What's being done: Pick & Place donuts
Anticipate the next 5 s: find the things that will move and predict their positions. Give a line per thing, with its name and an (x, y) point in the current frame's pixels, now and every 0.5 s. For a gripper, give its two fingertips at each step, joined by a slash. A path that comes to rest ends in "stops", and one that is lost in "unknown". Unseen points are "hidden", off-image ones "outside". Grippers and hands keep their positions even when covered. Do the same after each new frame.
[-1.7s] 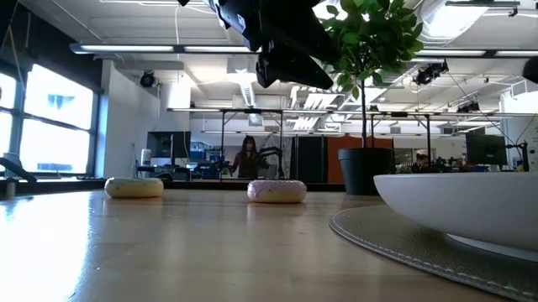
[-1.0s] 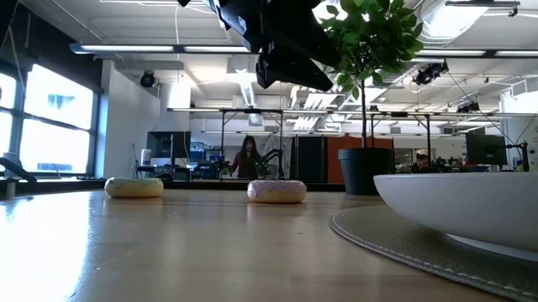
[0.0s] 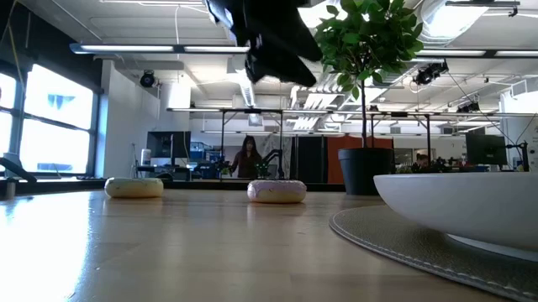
pink frosted donut: (277, 191) (277, 191) (277, 191) (277, 191) (277, 191) (277, 191) (277, 191) (277, 191) (277, 191) (279, 188) (292, 167)
robot's left gripper: (313, 83)/(318, 60) (219, 43)/(221, 33) (152, 27)/(153, 19) (151, 41)/(147, 28) (141, 46)/(136, 31) (154, 87)/(153, 76) (171, 97)/(175, 90) stops
robot's right gripper: outside outside outside (430, 5)/(416, 16) (435, 35)/(423, 44) (430, 25)/(419, 37) (399, 15)/(392, 25) (329, 89)/(325, 92) (276, 160)/(273, 157) (278, 190)/(278, 187) (282, 191)/(282, 191)

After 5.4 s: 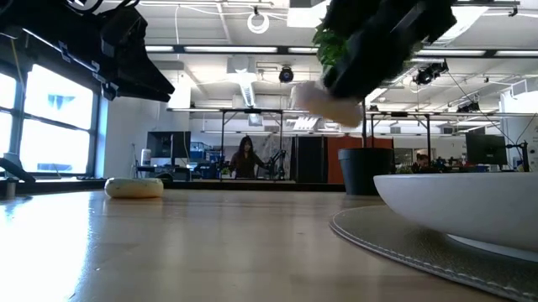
pink frosted donut: (327, 104) (413, 139) (483, 167) hidden hidden hidden hidden hidden hidden hidden hidden
mint green frosted donut: (134, 188) (134, 188) (134, 188) (134, 188) (134, 188) (134, 188) (153, 166) (245, 55) (281, 51) (281, 64) (282, 56)
robot's left gripper: (171, 97)/(175, 90) (172, 96)/(176, 88) (171, 96)/(176, 88) (171, 96)/(176, 88) (158, 139)/(166, 134) (144, 179)/(154, 179) (164, 169)/(164, 168) (245, 37)/(245, 36) (287, 21)/(287, 20) (283, 45)/(283, 44) (286, 27)/(286, 26)
robot's right gripper: (324, 104)/(324, 105) (491, 96)/(489, 97) (526, 170)/(502, 175) (516, 53)/(471, 82) (354, 86)/(348, 91) (351, 88)/(346, 95) (348, 84)/(341, 89) (313, 34)/(303, 34) (309, 24)/(298, 27) (309, 27)/(298, 31) (308, 35)/(298, 35)

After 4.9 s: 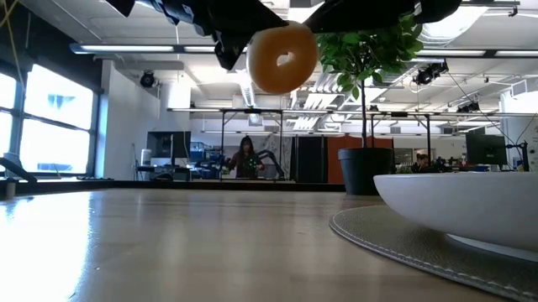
mint green frosted donut: (282, 57) (285, 54) (310, 50) (423, 37) (492, 53) (492, 108) (464, 135) (459, 141) (455, 146) stops
robot's left gripper: (287, 29)/(287, 27) (290, 3)/(290, 2) (302, 21)/(301, 12) (303, 32)/(303, 4) (302, 36)/(301, 9) (299, 47)/(305, 21) (300, 46)/(305, 21) (217, 107)/(217, 89) outside outside (96, 88)/(94, 85)
robot's right gripper: (308, 35)/(298, 36) (306, 27)/(297, 28) (307, 34)/(305, 35) (362, 52)/(361, 52) outside (489, 61)/(475, 59) (513, 52)/(474, 50) outside (380, 12)/(365, 14) (361, 26)/(347, 27) (381, 13)/(348, 12)

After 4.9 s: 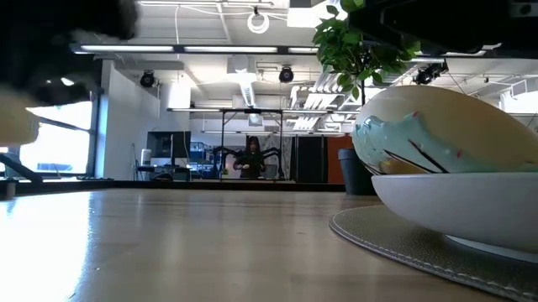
mint green frosted donut: (452, 149) (452, 149) (452, 149) (452, 149) (452, 149) (452, 149) (452, 149) (452, 149) (443, 150) (398, 154) (388, 155)
white frosted donut with blue sprinkles: (0, 117) (250, 20) (320, 7) (324, 10) (326, 11) (339, 53) (421, 72) (536, 71) (536, 138) (536, 156) (536, 159)
white shallow bowl: (511, 213) (511, 213) (511, 213) (511, 213) (511, 213) (511, 213) (511, 213) (511, 213) (507, 213) (487, 212) (483, 212)
round stitched placemat: (488, 245) (488, 245) (488, 245) (488, 245) (488, 245) (488, 245) (488, 245) (488, 245) (484, 246) (469, 249) (466, 249)
robot's left gripper: (8, 121)/(2, 116) (260, 27)/(260, 26) (323, 21)/(323, 20) (329, 28)/(329, 26) (331, 26)/(331, 24) (331, 56)/(331, 52) (327, 82)/(333, 54) (328, 86)/(334, 59) (328, 86)/(334, 60) (328, 88)/(335, 62) (318, 89)/(324, 61)
robot's right gripper: (379, 18)/(348, 19) (363, 13)/outside (369, 10)/outside (356, 7)/outside outside (355, 38)/(354, 37) (384, 50)/(382, 50) outside outside outside outside/(535, 64)

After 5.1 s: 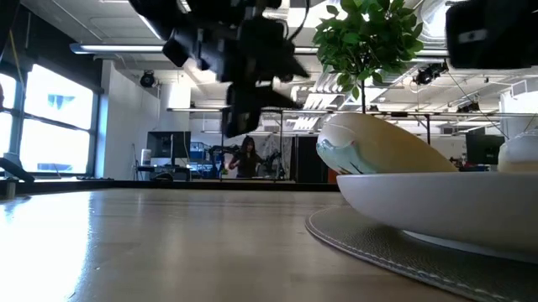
mint green frosted donut: (388, 155) (388, 155) (382, 153) (376, 150) (370, 148) (362, 121) (354, 93) (352, 76) (347, 88) (332, 103) (344, 85)
white frosted donut with blue sprinkles: (536, 159) (536, 159) (535, 159) (532, 159) (530, 159) (527, 159) stops
robot's left gripper: (300, 106)/(308, 78) (261, 135)/(260, 112) (254, 136)/(254, 135) (252, 134)/(252, 134) (239, 148)/(239, 148) (265, 128)/(265, 128) (298, 126)/(300, 120) (328, 96)/(335, 82) (335, 83)/(335, 82) (314, 109)/(314, 108) (310, 34)/(310, 34)
robot's right gripper: (535, 60)/(483, 63) (423, 60)/(394, 70) (384, 87)/(372, 86) (379, 117)/(332, 113) (352, 135)/(325, 132) (345, 117)/(344, 117) (353, 76)/(352, 75) (357, 61)/(357, 59) (357, 62)/(356, 59) (379, 93)/(371, 82) (396, 25)/(393, 24)

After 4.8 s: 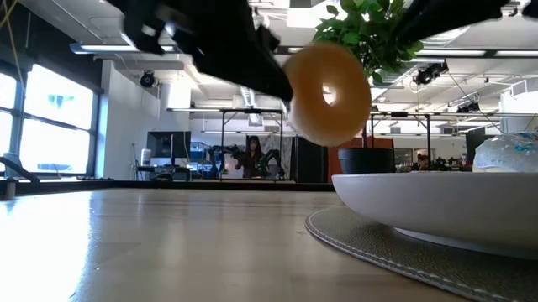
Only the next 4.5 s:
mint green frosted donut: (326, 94) (370, 72) (428, 112) (467, 160) stops
robot's left gripper: (296, 98)/(296, 98) (317, 82)/(317, 82) (344, 100)/(335, 111) (384, 90)/(369, 115) (255, 56)/(248, 62) outside (146, 47)/(143, 35) (147, 48)/(144, 36) (158, 73)/(153, 61) (156, 97)/(152, 87)
robot's right gripper: (395, 45)/(389, 38) (396, 16)/(393, 18) (397, 9)/(392, 14) (398, 8)/(393, 13) outside outside outside/(441, 3) outside outside/(444, 8) outside/(466, 1)

